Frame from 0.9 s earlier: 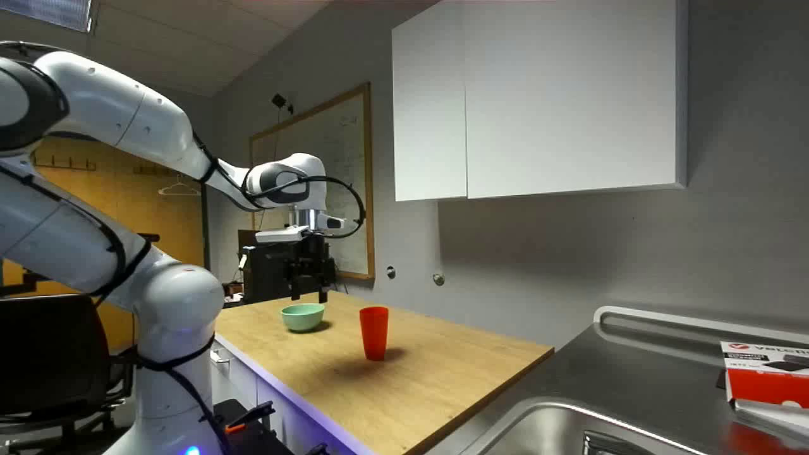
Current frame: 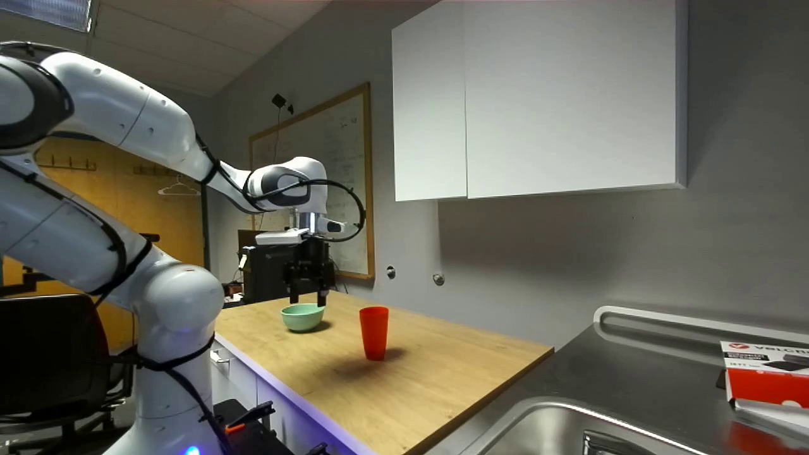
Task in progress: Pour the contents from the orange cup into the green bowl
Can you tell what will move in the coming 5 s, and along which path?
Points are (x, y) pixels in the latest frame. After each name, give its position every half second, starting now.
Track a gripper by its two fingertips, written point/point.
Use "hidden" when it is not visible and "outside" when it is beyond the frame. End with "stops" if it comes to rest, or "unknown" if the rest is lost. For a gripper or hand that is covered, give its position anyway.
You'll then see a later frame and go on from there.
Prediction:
orange plastic cup: (374, 332) (374, 332) (374, 332) (374, 332) (374, 332) (379, 335) (370, 323) (353, 309) (335, 298) (322, 294) (320, 293)
gripper: (321, 305)/(295, 303) (331, 305)/(306, 302) (357, 304)/(335, 302) (381, 313)/(361, 308) (390, 327)/(379, 323) (388, 330)/(387, 329) (379, 315)/(378, 315) (359, 296)/(359, 297) (341, 284)/(340, 284) (325, 279)/(324, 280) (319, 282)/(318, 283)

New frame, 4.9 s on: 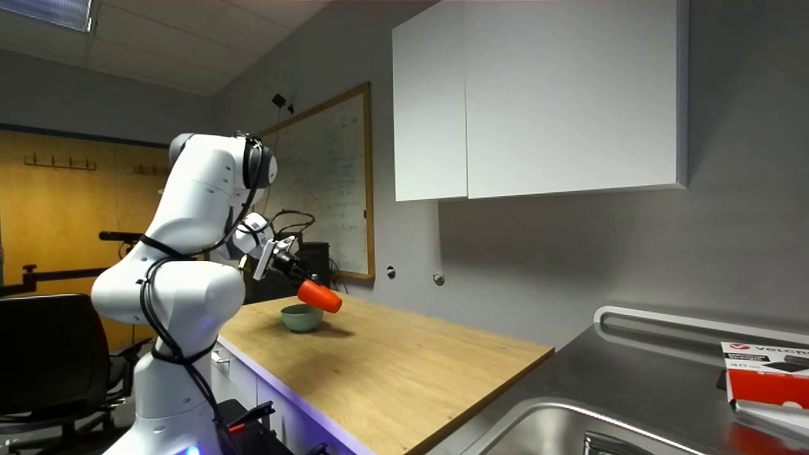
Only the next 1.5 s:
orange plastic cup: (320, 296) (319, 285) (319, 274) (319, 264)
gripper: (320, 281)/(320, 282) (315, 277)/(315, 279) (312, 264)/(313, 265) (309, 252)/(310, 253)

